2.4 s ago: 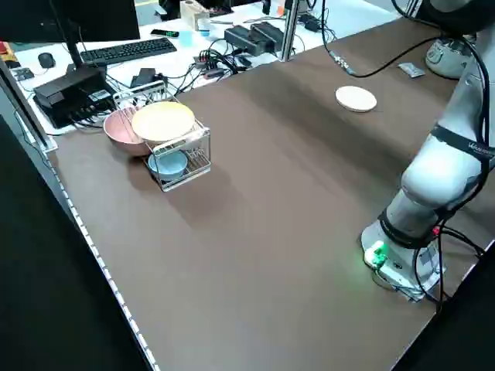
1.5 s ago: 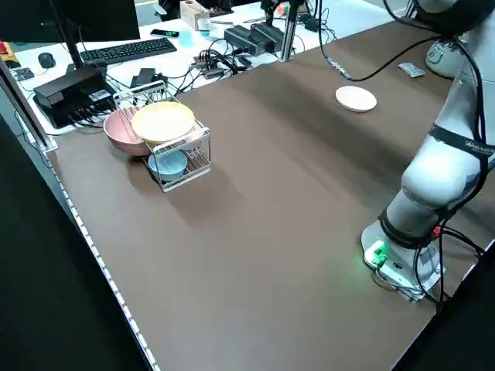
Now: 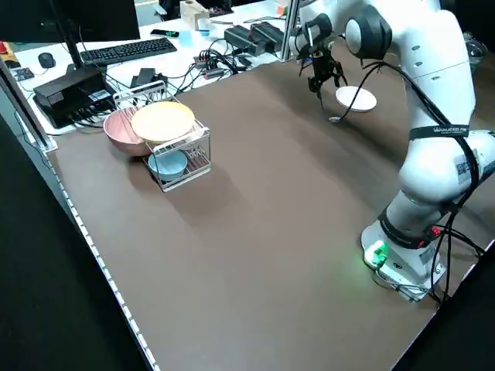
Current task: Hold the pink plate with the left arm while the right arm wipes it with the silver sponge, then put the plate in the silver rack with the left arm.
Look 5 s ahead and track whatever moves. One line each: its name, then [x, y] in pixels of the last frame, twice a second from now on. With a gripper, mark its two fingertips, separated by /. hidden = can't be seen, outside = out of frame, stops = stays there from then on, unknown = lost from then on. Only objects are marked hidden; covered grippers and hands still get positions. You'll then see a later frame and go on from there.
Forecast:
left gripper: [320, 95]/[346, 85] [325, 100]/[351, 91] [330, 106]/[356, 97] [333, 106]/[354, 97] [337, 105]/[351, 96] [340, 104]/[349, 96] [340, 104]/[345, 98] stops

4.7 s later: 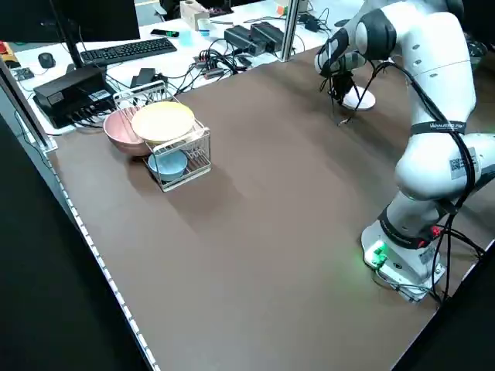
silver sponge: hidden hidden hidden [356, 85] [355, 89] [354, 94] [353, 96] [352, 95] [352, 94] [351, 95] [357, 98]
right gripper: outside outside outside [355, 81]/[360, 85] [354, 86]/[359, 89] [352, 90]/[358, 93] [351, 93]/[356, 96] [350, 92]/[355, 95] [348, 91]/[354, 94] [347, 91]/[352, 95] [353, 95]/[359, 98]

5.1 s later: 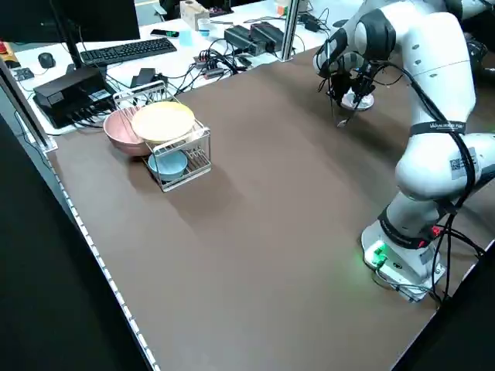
pink plate: [354, 97] [354, 97] [354, 97] [354, 97] [354, 97] [354, 97] [354, 97] [350, 92] [342, 83] [317, 73] [280, 62]
silver sponge: [358, 99] [360, 100] [358, 98] [356, 96] [354, 95] hidden hidden hidden [409, 71] stops
left gripper: [340, 104]/[343, 99] [340, 104]/[343, 99] [340, 104]/[343, 99] [340, 104]/[343, 99] [339, 104]/[343, 99] [339, 104]/[342, 99] [339, 104]/[342, 99] [334, 97]/[337, 92] [326, 86]/[329, 82] [299, 77]/[302, 72] [259, 68]/[262, 63]
right gripper: [355, 96]/[360, 99] [357, 96]/[363, 99] [355, 94]/[360, 98] [352, 93]/[358, 96] [350, 92]/[356, 95] outside outside outside [407, 69]/[412, 72] outside outside

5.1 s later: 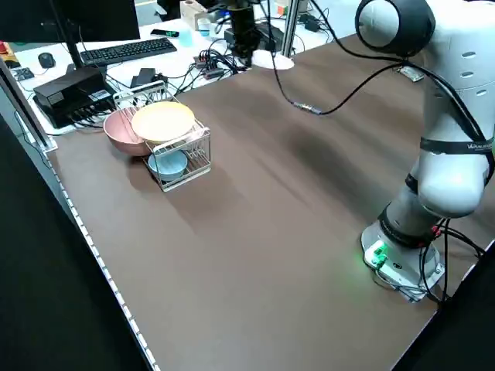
pink plate: [270, 60] [228, 71] [193, 83] [168, 97] [158, 104] [159, 106] [160, 109] [162, 114] [163, 119] stops
left gripper: [248, 66]/[251, 60] [202, 78]/[206, 72] [165, 92]/[169, 86] [142, 108]/[146, 102] [132, 116]/[136, 110] [133, 119]/[138, 113] [135, 121]/[139, 115] [136, 124]/[143, 115] [136, 122]/[151, 110] [144, 99]/[169, 87] [193, 47]/[219, 39]

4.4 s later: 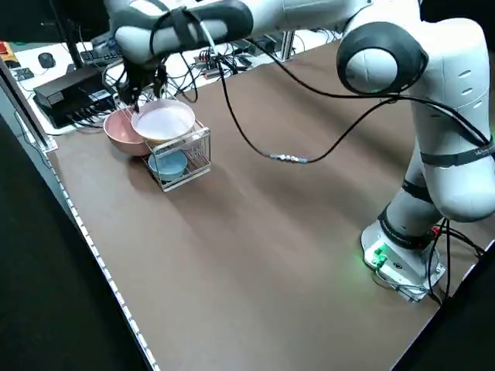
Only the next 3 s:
left gripper: [135, 110]/[159, 97] [183, 54]/[209, 46] [235, 25]/[259, 18] [254, 14]/[278, 8] [268, 5]/[291, 1] [273, 7]/[296, 3] [276, 8]/[299, 4]

